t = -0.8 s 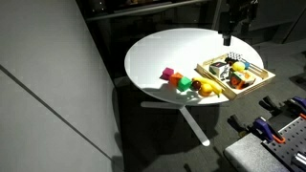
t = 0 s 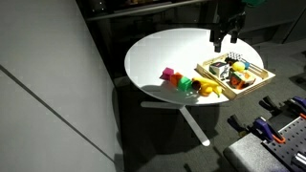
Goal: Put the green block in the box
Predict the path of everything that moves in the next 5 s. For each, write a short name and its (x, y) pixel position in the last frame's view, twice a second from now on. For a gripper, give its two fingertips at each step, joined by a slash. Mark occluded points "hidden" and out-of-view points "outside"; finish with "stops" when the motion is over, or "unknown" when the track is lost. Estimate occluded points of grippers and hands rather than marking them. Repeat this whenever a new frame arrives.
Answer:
green block: (185, 84) (185, 84) (185, 84) (185, 84) (185, 84) (185, 84) (184, 84) (184, 84) (186, 80) (193, 71) (206, 64)
gripper: (234, 43)/(219, 51) (219, 51)/(206, 59) (210, 60)/(199, 70) (204, 67)/(194, 77) (198, 70)/(187, 79) (194, 73)/(183, 81) (192, 76)/(181, 84) (188, 80)/(181, 85) (189, 76)/(183, 81) (196, 67)/(189, 72) (209, 59)/(201, 64)

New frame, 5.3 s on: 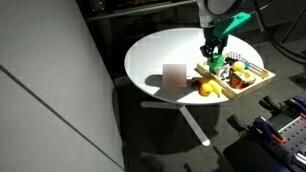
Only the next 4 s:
green block: (216, 61) (234, 56) (260, 53) (279, 54) (284, 53) (276, 56) (263, 66) (256, 74) (257, 74)
gripper: (220, 57)/(212, 62) (241, 51)/(231, 56) (267, 48)/(255, 53) (289, 49)/(276, 54) (293, 49)/(279, 53) (284, 52)/(271, 56) (276, 53)/(262, 58) (269, 51)/(249, 58) (263, 52)/(244, 60)

